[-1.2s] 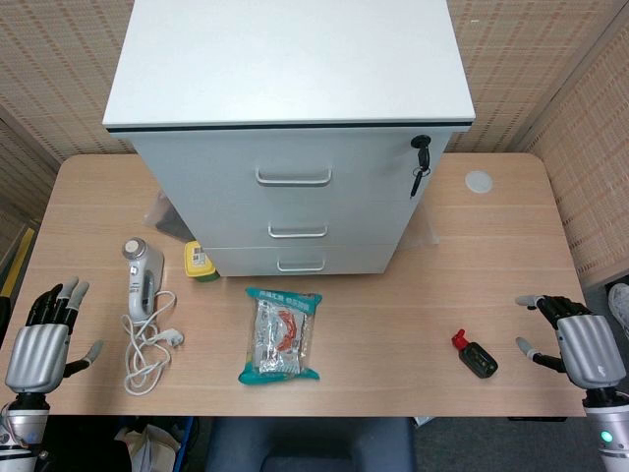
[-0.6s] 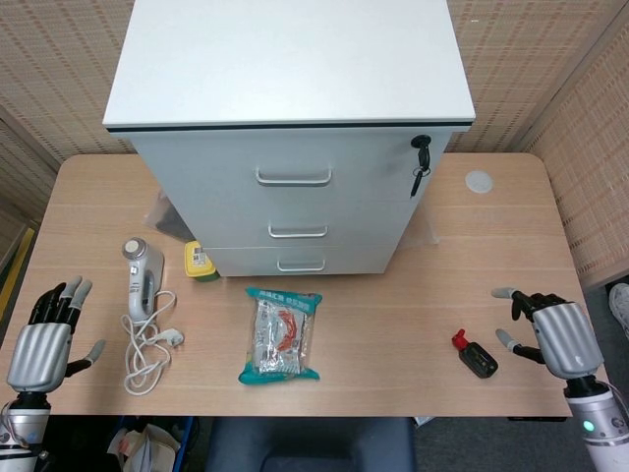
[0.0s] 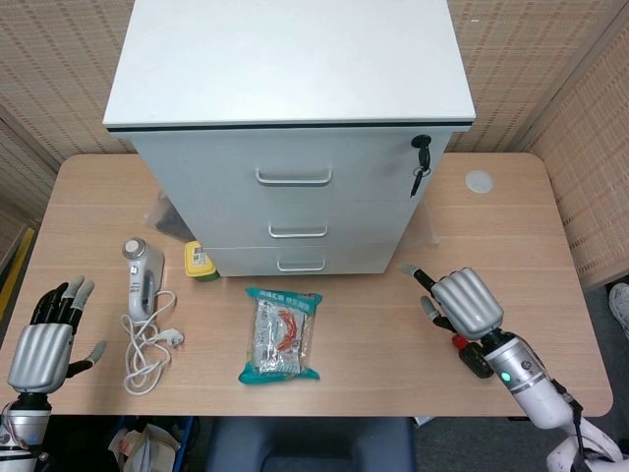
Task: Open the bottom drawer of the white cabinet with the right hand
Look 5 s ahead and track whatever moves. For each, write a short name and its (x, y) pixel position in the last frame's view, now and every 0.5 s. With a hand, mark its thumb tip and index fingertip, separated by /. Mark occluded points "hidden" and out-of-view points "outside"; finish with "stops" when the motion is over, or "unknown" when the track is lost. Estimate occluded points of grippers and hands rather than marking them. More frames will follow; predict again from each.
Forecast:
white cabinet drawer with handle: (301, 253) (301, 253) (301, 253) (301, 253) (301, 256) (301, 265) (301, 273) (301, 280) (301, 285) (301, 290) (301, 294)
right robot hand: (423, 298)/(402, 268) (374, 295)/(350, 269) (350, 294)/(326, 269) (341, 291)/(317, 265) (338, 294)/(314, 270) (338, 308)/(313, 286) (338, 323)/(310, 302) (337, 334)/(309, 314) (340, 344)/(310, 323) (343, 354)/(312, 333) (348, 362)/(315, 341)

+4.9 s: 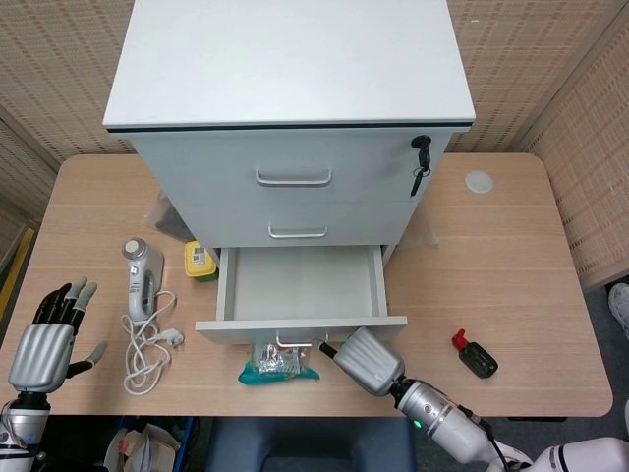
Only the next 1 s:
right robot hand: (345, 361)/(313, 341) (362, 366)/(323, 341) (416, 354)/(385, 317)

